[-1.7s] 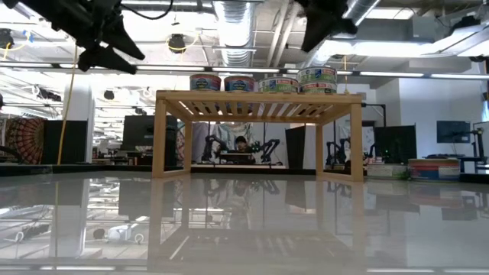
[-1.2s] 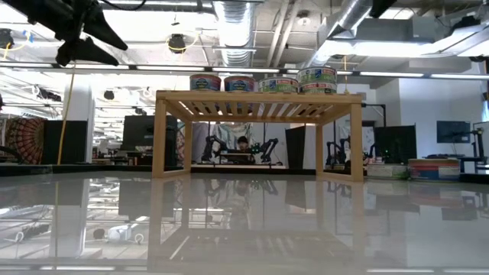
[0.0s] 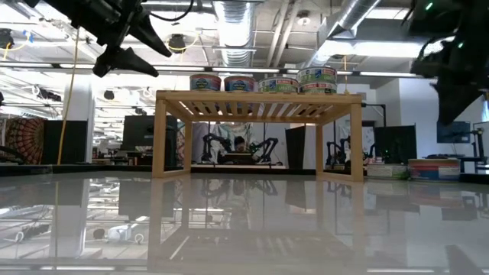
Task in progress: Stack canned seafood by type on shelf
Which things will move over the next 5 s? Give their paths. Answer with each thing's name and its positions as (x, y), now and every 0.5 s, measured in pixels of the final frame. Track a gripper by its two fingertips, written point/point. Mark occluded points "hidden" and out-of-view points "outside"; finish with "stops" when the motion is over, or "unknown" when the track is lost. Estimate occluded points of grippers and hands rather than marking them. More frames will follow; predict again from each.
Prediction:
blue and pink salmon can: (434, 170) (434, 170) (441, 170) (458, 172) (383, 173) (345, 173) (323, 173) (301, 173) stops
robot's left gripper: (160, 73)/(171, 56) (163, 62)/(174, 43) (164, 60)/(174, 42) (158, 41)/(165, 20) (154, 33)/(159, 12) (148, 51)/(155, 30) (162, 67)/(173, 45) (204, 75)/(220, 53) (235, 76)/(256, 52) (232, 81)/(252, 57) (229, 84)/(250, 60)
robot's right gripper: (444, 122)/(444, 123) (444, 147)/(445, 147) (449, 162)/(450, 162) (473, 159)/(474, 159) (397, 160)/(398, 161) (268, 103)/(270, 105) (333, 52)/(334, 54) (408, 105)/(409, 106) (404, 131)/(407, 135) (399, 137)/(405, 144) (353, 136)/(369, 156)

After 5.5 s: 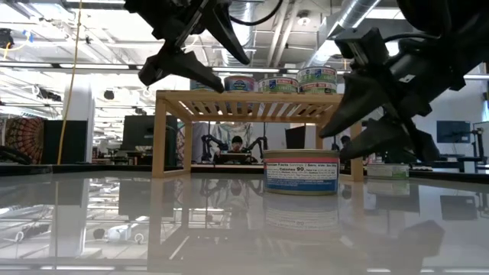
blue and pink salmon can: (301, 173) (301, 173) (301, 173) (301, 173) (301, 173) (296, 173) (300, 167) (304, 160) (314, 164) (341, 159) (373, 150)
robot's left gripper: (226, 87)/(247, 63) (223, 90)/(244, 66) (224, 93)/(245, 71) (223, 94)/(245, 71) (228, 123)/(254, 100) (239, 135)/(267, 109) (241, 150)/(270, 123) (253, 165)/(285, 132) (266, 184)/(301, 147) (277, 178)/(311, 139) (298, 154)/(326, 113)
robot's right gripper: (322, 137)/(338, 158) (325, 151)/(338, 166) (327, 151)/(340, 166) (324, 151)/(338, 166) (322, 149)/(332, 161) (323, 165)/(332, 175) (324, 165)/(327, 169) (330, 169)/(333, 173) (333, 171)/(336, 174) (345, 176)/(348, 179) (361, 187)/(364, 190)

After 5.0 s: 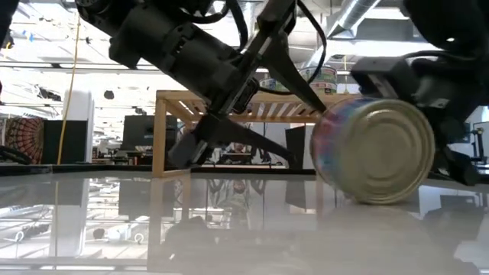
blue and pink salmon can: (373, 150) (371, 152) (371, 152) (365, 152) (328, 153) (292, 154) (290, 152) (302, 150) (301, 150) (308, 151) (320, 152)
robot's left gripper: (298, 154)/(326, 113) (299, 154)/(327, 112) (288, 131)/(313, 87) (272, 139)/(290, 106) (284, 115)/(284, 115) (301, 80)/(301, 80) (254, 134)/(254, 134) (293, 92)/(293, 92) (290, 98)/(290, 98) (290, 97)/(293, 92) (289, 103)/(312, 72)
robot's right gripper: (361, 187)/(364, 190) (362, 182)/(362, 183) (396, 140)/(397, 141) (463, 157)/(464, 158) (382, 180)/(383, 181) (330, 146)/(331, 147) (334, 147)/(335, 148) (327, 159)/(327, 159) (365, 115)/(366, 116) (373, 100)/(375, 103) (386, 103)/(388, 106)

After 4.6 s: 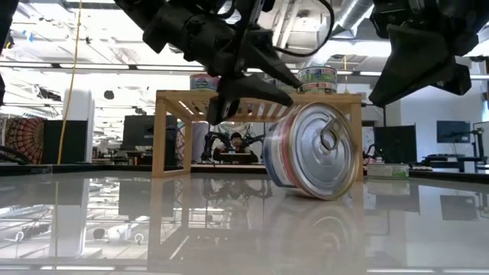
blue and pink salmon can: (311, 151) (322, 152) (323, 152) (323, 152) (323, 152) (328, 152) (356, 153) (403, 154) (418, 154) (410, 154) (403, 154)
robot's left gripper: (292, 99)/(297, 88) (288, 104)/(311, 72) (288, 99)/(313, 62) (303, 100)/(334, 69) (306, 122)/(342, 90) (277, 163)/(314, 146) (304, 154)/(326, 141) (327, 138)/(329, 136) (349, 106)/(353, 102) (376, 85)/(409, 37) (386, 18)/outside
robot's right gripper: (374, 100)/(376, 103) (392, 106)/(394, 108) (426, 113)/(427, 116) (440, 115)/(440, 117) (447, 115)/(447, 118) (448, 118)/(448, 120) (450, 121)/(451, 122) (470, 121)/(470, 122) outside outside outside

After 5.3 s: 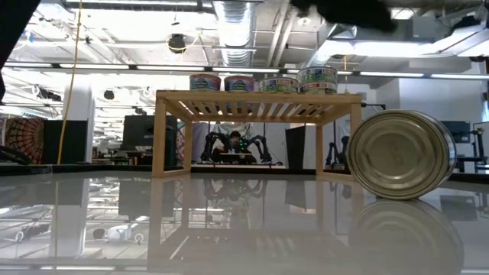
blue and pink salmon can: (401, 154) (401, 154) (385, 135) (339, 94) (208, 20) (193, 54) (199, 73) (202, 77) (206, 85) stops
robot's left gripper: (392, 24)/(386, 10) (417, 82)/(417, 78) (415, 144)/(409, 161) (363, 71)/(362, 78) outside (196, 54)/(196, 62) (207, 68)/(206, 79) (207, 63)/(205, 83) (199, 65)/(203, 74) (193, 54)/(201, 59) (175, 43)/(192, 25)
robot's right gripper: outside outside outside outside outside outside outside outside outside outside (485, 124)/(487, 125)

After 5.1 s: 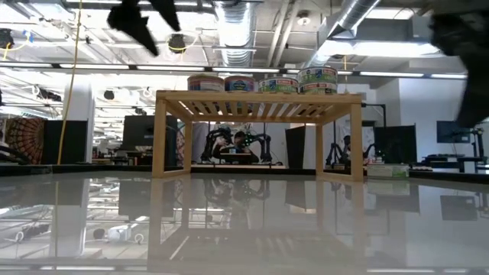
green and white tuna can: (387, 171) (387, 171) (387, 171) (387, 171) (399, 172) (428, 174) (458, 175) (458, 175) (441, 176) (415, 177) (415, 177)
robot's left gripper: (162, 52)/(181, 32) (103, 127)/(139, 96) (108, 127)/(139, 90) (111, 128)/(145, 92) (109, 128)/(143, 91) (114, 127)/(140, 92) (121, 129)/(142, 96) (121, 130)/(140, 97) (118, 130)/(138, 96) (126, 131)/(147, 100) (127, 132)/(149, 101)
robot's right gripper: (468, 125)/(470, 126) (437, 121)/(437, 121) (406, 120)/(406, 121) (387, 147)/(388, 147) (393, 172)/(393, 172) (453, 164)/(454, 164) (457, 159)/(458, 160) (440, 154)/(441, 153) (436, 171)/(437, 170) (348, 122)/(349, 123) (396, 160)/(397, 160)

